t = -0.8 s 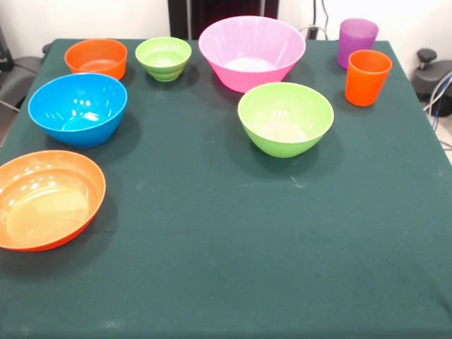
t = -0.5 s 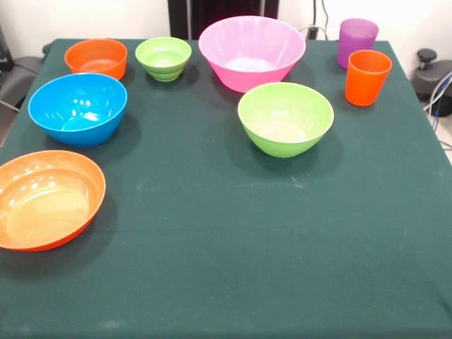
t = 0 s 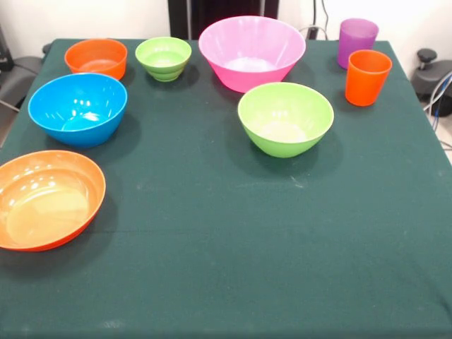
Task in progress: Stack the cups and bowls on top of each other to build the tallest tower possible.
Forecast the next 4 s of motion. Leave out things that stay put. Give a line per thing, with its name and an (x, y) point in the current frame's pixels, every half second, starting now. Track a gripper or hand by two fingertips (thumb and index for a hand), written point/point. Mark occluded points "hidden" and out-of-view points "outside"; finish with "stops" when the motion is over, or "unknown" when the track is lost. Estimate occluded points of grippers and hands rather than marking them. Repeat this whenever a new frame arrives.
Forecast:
large yellow-orange bowl: hidden hidden (446, 333) (420, 231) (404, 170) stops
red and black robot gripper: outside (292, 18)/(323, 20) (282, 42)/(311, 45) (276, 52)/(305, 54) (271, 52)/(300, 54) (269, 42)/(300, 44) (270, 35)/(302, 38) (273, 30)/(304, 32) outside
human hand: outside outside outside outside (202, 143)/(266, 72) (181, 165)/(249, 75) (362, 206)/(388, 188) outside (399, 309)/(420, 337)

